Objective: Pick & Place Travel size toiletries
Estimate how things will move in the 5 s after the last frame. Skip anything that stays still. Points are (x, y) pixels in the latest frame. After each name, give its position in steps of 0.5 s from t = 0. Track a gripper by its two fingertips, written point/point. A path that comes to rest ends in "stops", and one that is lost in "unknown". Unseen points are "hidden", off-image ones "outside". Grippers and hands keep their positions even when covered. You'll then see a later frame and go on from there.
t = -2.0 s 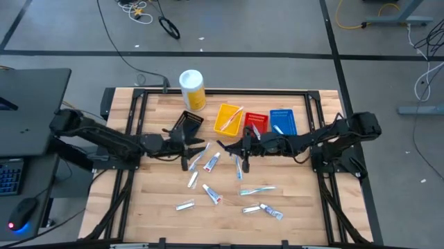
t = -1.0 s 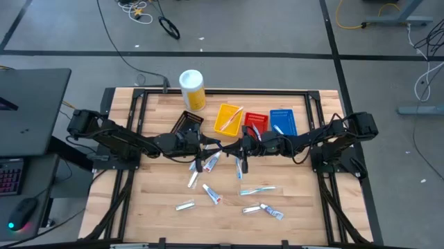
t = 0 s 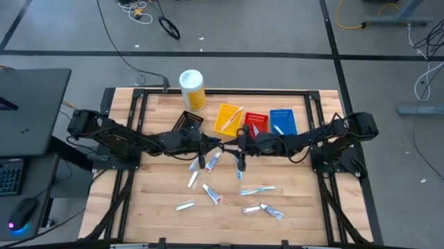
dark blue pen: (221, 147) (206, 137) (191, 128) (188, 125) hidden hidden (188, 127) (188, 127) (188, 127) hidden hidden
wrapped blue toothbrush: (200, 156) (200, 156) (200, 156) (200, 156) (200, 156) (200, 156) (200, 155) (204, 149) (209, 141) (222, 121) (229, 118)
robot's left gripper: (221, 141)/(222, 143) (201, 123)/(202, 124) (187, 125)/(189, 126) (184, 124)/(188, 127) (198, 126)/(201, 130) (200, 153)/(202, 159) (195, 158)/(199, 164) (197, 159)/(198, 161) (209, 146)/(210, 147) (220, 123)/(221, 124) (226, 118)/(227, 120)
robot's right gripper: (223, 148)/(224, 143) (229, 146)/(231, 140) (230, 146)/(231, 140) (230, 146)/(231, 140) (230, 146)/(231, 140) (230, 147)/(231, 141) (230, 148)/(232, 142) (230, 148)/(232, 142) (238, 151)/(239, 145) stops

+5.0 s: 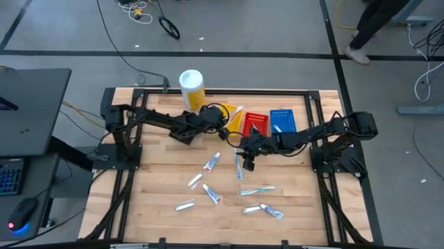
robot's left gripper: (226, 118)/(227, 120) (223, 116)/(227, 120) (226, 115)/(226, 115) (227, 114)/(227, 115) (225, 116)/(228, 120) (225, 122)/(227, 125) (218, 127)/(219, 131) (212, 127)/(214, 131) stops
robot's right gripper: (236, 154)/(237, 148) (236, 154)/(237, 148) (236, 154)/(237, 148) (236, 154)/(237, 148) (236, 154)/(237, 148) (236, 154)/(237, 148) (236, 158)/(237, 152) (257, 192)/(257, 186) (274, 213)/(275, 207) (270, 214)/(271, 209) (269, 214)/(269, 212)

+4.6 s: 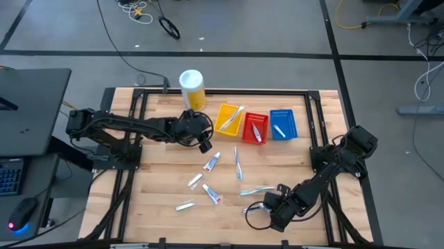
small toothpaste tube: (272, 212) (266, 207) (260, 174) (255, 125) (254, 127) stops
small clear packet with white item: (251, 209) (251, 209) (251, 209) (251, 209) (251, 209) (251, 209) (251, 209) (251, 209) (251, 209) (252, 207) (252, 199)
robot's left gripper: (211, 126)/(213, 130) (211, 127)/(213, 131) (211, 127)/(213, 131) (211, 127)/(214, 131) (215, 125)/(217, 129) (214, 129)/(216, 132) (215, 136)/(217, 140) stops
robot's right gripper: (271, 213)/(272, 209) (268, 212)/(268, 211) (255, 172)/(255, 172) (256, 123)/(256, 123) (252, 123)/(256, 120) (246, 157)/(247, 151) (250, 176)/(250, 171) (248, 203)/(247, 198) (248, 215)/(247, 208) (249, 210)/(248, 202) (249, 206)/(248, 203)

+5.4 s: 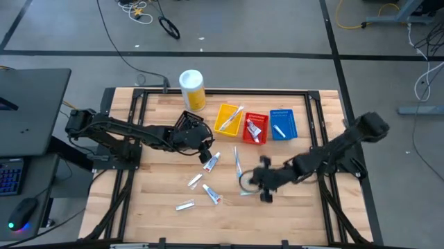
small clear packet with white item: (250, 181) (263, 153) (276, 124) hidden hidden hidden hidden hidden hidden (286, 122) (286, 122)
robot's left gripper: (213, 135)/(215, 140) (213, 135)/(215, 139) (213, 135)/(215, 139) (213, 135)/(215, 140) (209, 149)/(211, 153) (208, 158)/(209, 162) (211, 160)/(213, 163) (213, 157)/(216, 161) (220, 155)/(223, 160) (221, 150)/(224, 155) (223, 149)/(226, 154)
robot's right gripper: (250, 184)/(250, 181) (276, 131)/(278, 129) (280, 122)/(282, 121) (277, 117)/(282, 115) (254, 121)/(257, 117) (249, 121)/(251, 116) (247, 115)/(250, 110) (246, 116)/(249, 111) (243, 130)/(244, 125) (250, 172)/(249, 166) (262, 195)/(261, 189)

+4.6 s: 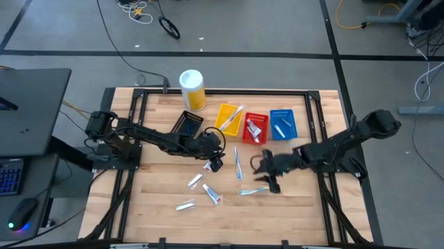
wrapped green toothbrush: (258, 190) (258, 189) (252, 186) (243, 170) (240, 158) (239, 152) (234, 145) (230, 117) (234, 113) (233, 115) (235, 117)
robot's left gripper: (222, 150)/(225, 155) (223, 149)/(226, 155) (223, 153)/(226, 159) (231, 160)/(232, 164) (230, 158)/(232, 162) (231, 156)/(232, 159) (229, 154)/(230, 155) (225, 114)/(226, 115) (233, 115)/(235, 116) (232, 118)/(235, 121) (227, 115)/(232, 120)
robot's right gripper: (254, 180)/(253, 174) (262, 194)/(261, 188) (255, 187)/(255, 186) (243, 166)/(243, 165) (237, 156)/(237, 155) (236, 154)/(236, 153) (236, 154)/(236, 150) (238, 151)/(238, 147) (238, 138)/(240, 134) (240, 141)/(241, 137) (241, 144)/(242, 140)

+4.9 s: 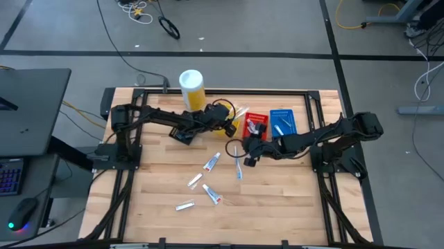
small toothpaste tube: (212, 163) (212, 163) (212, 163) (212, 163) (212, 163) (211, 162) (210, 161) (213, 158) (240, 131) (254, 121) (256, 126)
robot's left gripper: (229, 115)/(233, 119) (219, 128)/(222, 132) (204, 138)/(206, 144) (193, 153)/(196, 158) (197, 161)/(199, 166) (197, 161)/(199, 166) (197, 161)/(199, 166) (198, 157)/(200, 162) stops
robot's right gripper: (241, 143)/(243, 139) (239, 155)/(240, 151) (233, 163)/(234, 157) (221, 173)/(221, 164) (219, 162)/(217, 153) (217, 162)/(215, 153) (218, 163)/(216, 159) (218, 164)/(218, 161) (248, 125)/(251, 122) (260, 129)/(263, 127) (257, 130)/(263, 125)

